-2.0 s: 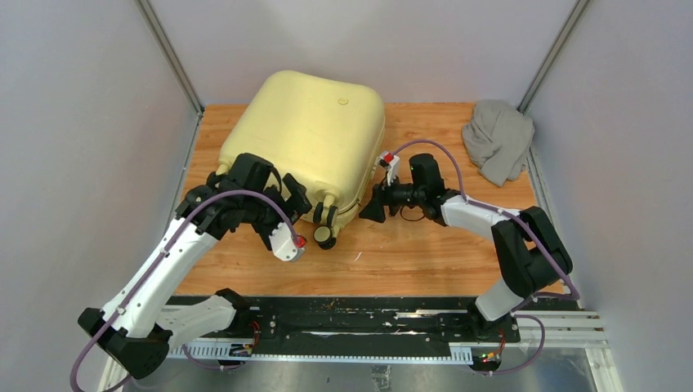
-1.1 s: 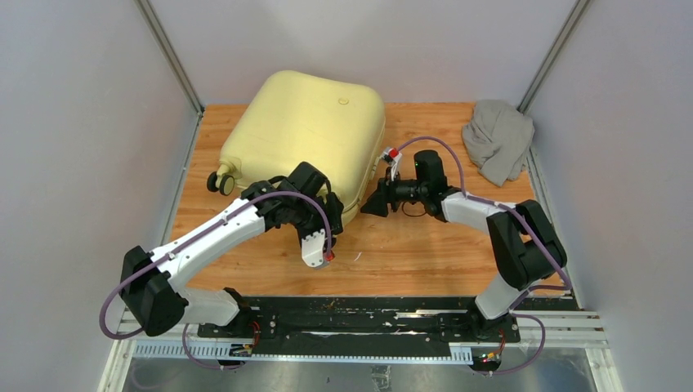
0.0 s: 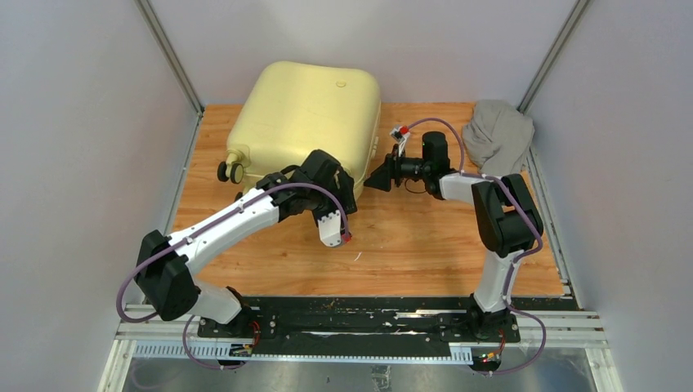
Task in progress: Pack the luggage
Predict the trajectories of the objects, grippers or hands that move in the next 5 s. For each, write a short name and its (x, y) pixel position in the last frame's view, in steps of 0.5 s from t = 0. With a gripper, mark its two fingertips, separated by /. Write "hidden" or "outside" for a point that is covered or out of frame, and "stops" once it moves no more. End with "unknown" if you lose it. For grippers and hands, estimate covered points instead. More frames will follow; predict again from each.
pale yellow hard-shell suitcase: (304, 134) (304, 134) (304, 134) (303, 133) (304, 133) (306, 131) (314, 131) (323, 133) stops
robot's left gripper: (350, 182)/(331, 192) (348, 183)/(330, 192) (348, 182)/(329, 192) (347, 182)/(328, 192) (347, 182)/(327, 192) (354, 179)/(334, 189) (361, 171)/(342, 184) (359, 110)/(349, 146) (263, 150)/(287, 178) (267, 183)/(294, 197) (258, 185)/(287, 193)
robot's right gripper: (365, 183)/(371, 175) (362, 182)/(363, 176) (362, 180)/(362, 179) (360, 184)/(360, 184) (358, 187)/(358, 187) (357, 190)/(357, 190) (359, 183)/(359, 183) (375, 201)/(388, 198) (392, 188)/(407, 184) (387, 175)/(398, 170) (387, 172)/(397, 166)

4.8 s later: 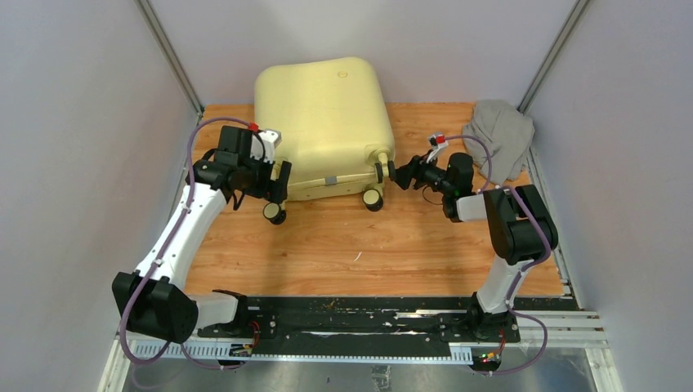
robot's left gripper: (258, 186)/(287, 196) (265, 187)/(292, 194) (267, 184)/(282, 185) (266, 183)/(281, 184) (263, 183)/(277, 183) (258, 186)/(272, 184) (260, 181)/(273, 179) (259, 180)/(273, 178) (258, 174)/(272, 172) stops
robot's right gripper: (388, 172)/(399, 168) (385, 172)/(393, 167) (386, 169)/(387, 168) (385, 172)/(385, 172) (378, 180)/(378, 180) (375, 190)/(377, 189) (380, 198)/(391, 192) (379, 187)/(387, 182) (382, 187)/(392, 181) (381, 178)/(387, 172) (377, 177)/(384, 173)

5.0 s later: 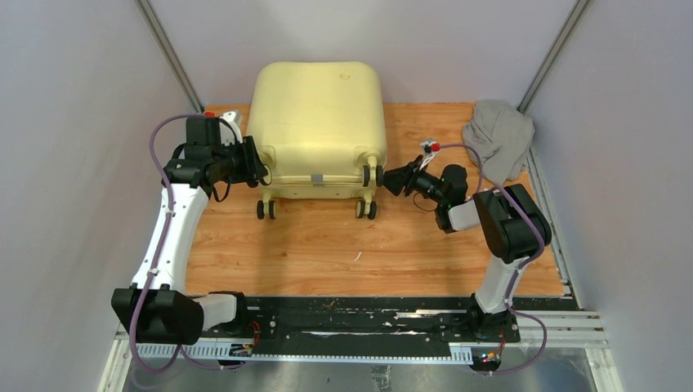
pale yellow hard-shell suitcase: (317, 134) (319, 134) (319, 134) (319, 134) (319, 136) (317, 139) (326, 143) (332, 144) (332, 145) (330, 145) (307, 145)
robot's left gripper: (255, 173)/(268, 171) (256, 176)/(270, 174) (256, 176)/(270, 174) (256, 176)/(270, 174) (257, 176)/(270, 174) (252, 184)/(266, 182) (272, 192)/(284, 189) (274, 191)/(286, 188) (270, 188)/(282, 186) (267, 187)/(280, 186) (254, 193)/(268, 192)
robot's right gripper: (377, 177)/(384, 173) (379, 190)/(388, 185) (377, 182)/(382, 179) (380, 182)/(380, 182) (378, 186)/(378, 186) (367, 196)/(367, 196) (325, 211)/(325, 211) (350, 207)/(359, 199) (394, 208)/(408, 202) (384, 199)/(393, 195) (373, 185)/(377, 183)

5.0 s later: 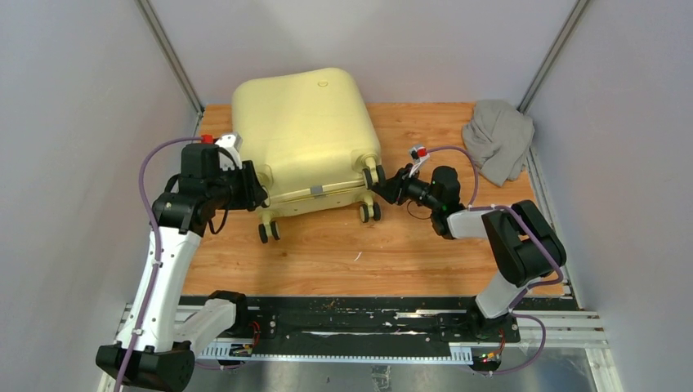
pale yellow hard-shell suitcase: (305, 145) (304, 146) (305, 145) (307, 145) (307, 144) (321, 146) (331, 145) stops
robot's left gripper: (253, 195)/(267, 194) (251, 198)/(265, 198) (252, 198)/(267, 197) (255, 198)/(269, 197) (256, 196)/(270, 195) (266, 195)/(279, 193) (273, 193)/(286, 192) (274, 189)/(286, 188) (271, 191)/(284, 190) (269, 196)/(282, 194) (267, 191)/(279, 189)
robot's right gripper: (373, 185)/(376, 183) (370, 188)/(374, 186) (371, 186)/(371, 186) (371, 188)/(371, 188) (367, 190)/(367, 190) (351, 193)/(351, 193) (375, 196)/(385, 188) (381, 205)/(389, 198) (362, 216)/(368, 209) (348, 242)/(353, 235) (389, 227)/(397, 224)

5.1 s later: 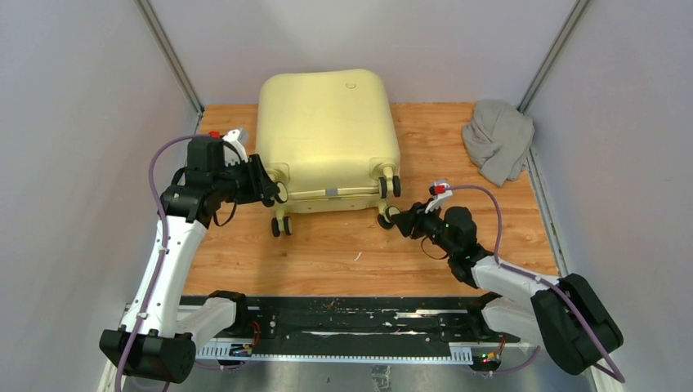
robot's left gripper: (267, 190)/(279, 188) (268, 191)/(280, 189) (278, 179)/(278, 179) (279, 183)/(291, 202) (315, 187)/(299, 209) (320, 200)/(308, 208) (317, 198)/(305, 206) stops
robot's right gripper: (392, 215)/(400, 213) (382, 200)/(387, 198) (377, 184)/(380, 183) (385, 199)/(392, 197) (412, 202)/(420, 202) (412, 187)/(419, 187) (406, 171)/(416, 169) (402, 169)/(407, 167) (398, 168)/(398, 168) stops

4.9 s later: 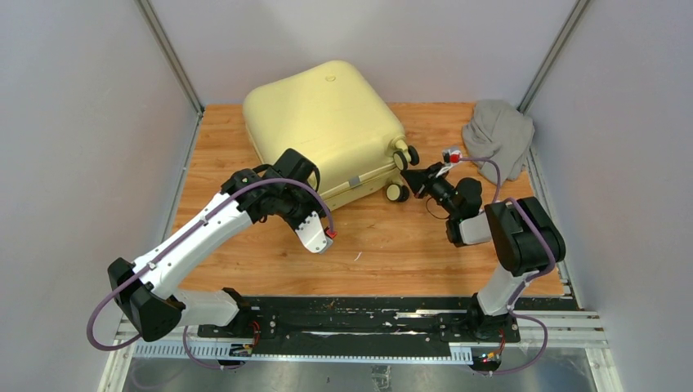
pale yellow hard-shell suitcase: (324, 139) (322, 141) (317, 142) (318, 141) (315, 143) (312, 145) (312, 145) (306, 152) stops
robot's left gripper: (313, 197)/(302, 208) (310, 200)/(299, 211) (313, 201)/(303, 213) (316, 196)/(306, 208) (307, 194)/(297, 207) (301, 198)/(292, 211) (301, 198)/(292, 211) (306, 188)/(291, 220) (386, 155)/(365, 184) (409, 159)/(383, 180) (404, 167)/(392, 175)
robot's right gripper: (401, 171)/(401, 171) (393, 176)/(393, 176) (363, 199)/(363, 199) (399, 189)/(408, 185) (397, 174)/(406, 169) (393, 164)/(400, 160) (391, 178)/(397, 172) (388, 178)/(394, 173) (390, 183)/(396, 179) stops

